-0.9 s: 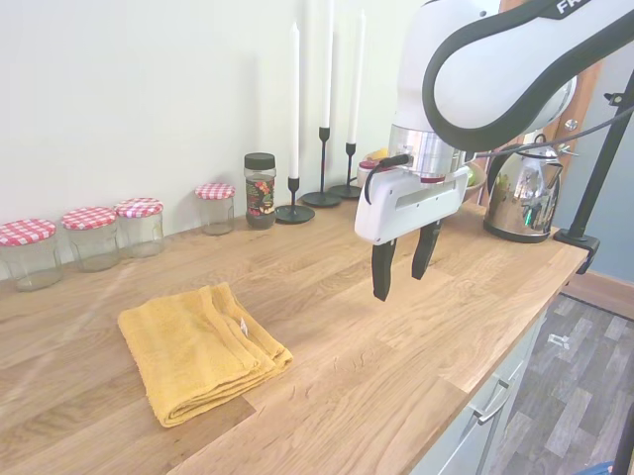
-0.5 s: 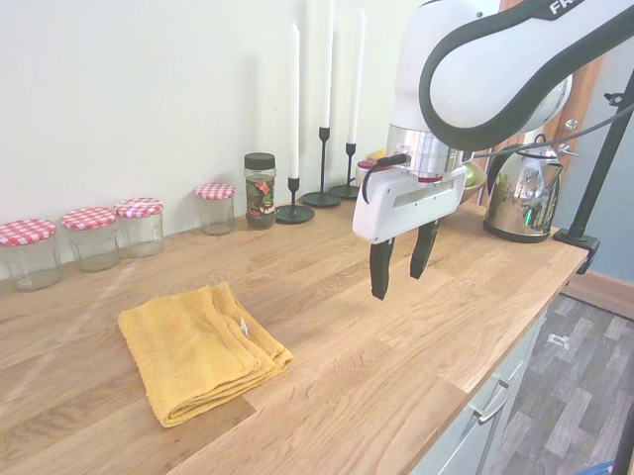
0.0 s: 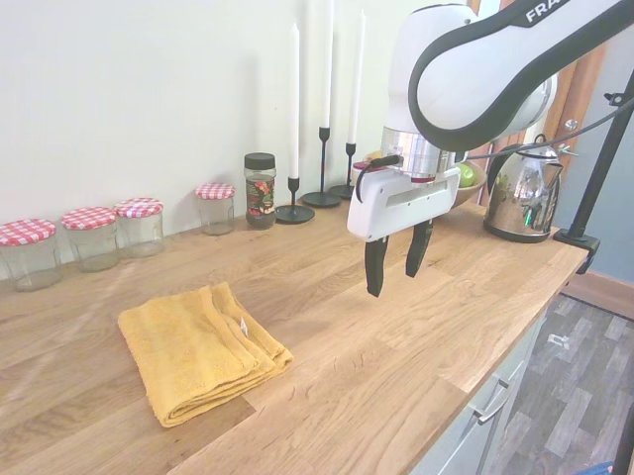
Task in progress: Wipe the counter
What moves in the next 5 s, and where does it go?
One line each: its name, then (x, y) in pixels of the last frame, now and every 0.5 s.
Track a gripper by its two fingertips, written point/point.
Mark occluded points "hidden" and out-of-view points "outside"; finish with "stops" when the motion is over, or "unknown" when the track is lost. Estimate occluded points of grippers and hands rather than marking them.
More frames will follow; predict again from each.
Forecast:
folded yellow towel: (200, 351) (200, 351) (200, 351) (200, 351) (199, 348) (202, 342) (214, 328) (228, 313) (262, 289) (317, 256) (336, 251)
robot gripper: (374, 295)/(410, 275) (320, 308)/(360, 282) (279, 324)/(322, 294) (239, 340)/(284, 305) (228, 342)/(272, 309) (232, 335)/(267, 307) (241, 321)/(262, 301) (254, 308)/(266, 295) (285, 287)/(293, 277) (337, 258)/(344, 250) (355, 254)/(363, 246)

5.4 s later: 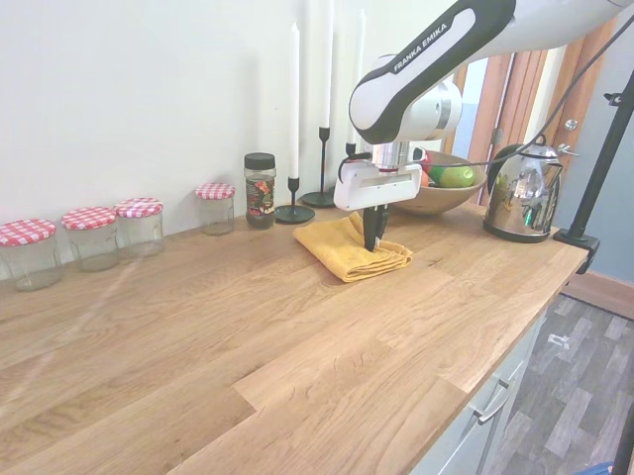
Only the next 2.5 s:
folded yellow towel: (352, 247) (282, 286) (222, 319) (208, 331) (207, 331) (201, 333)
robot gripper: (369, 250)/(377, 242) (304, 285)/(312, 275) (249, 315)/(257, 304) (237, 324)/(245, 311) (234, 326)/(249, 308) (228, 332)/(257, 310)

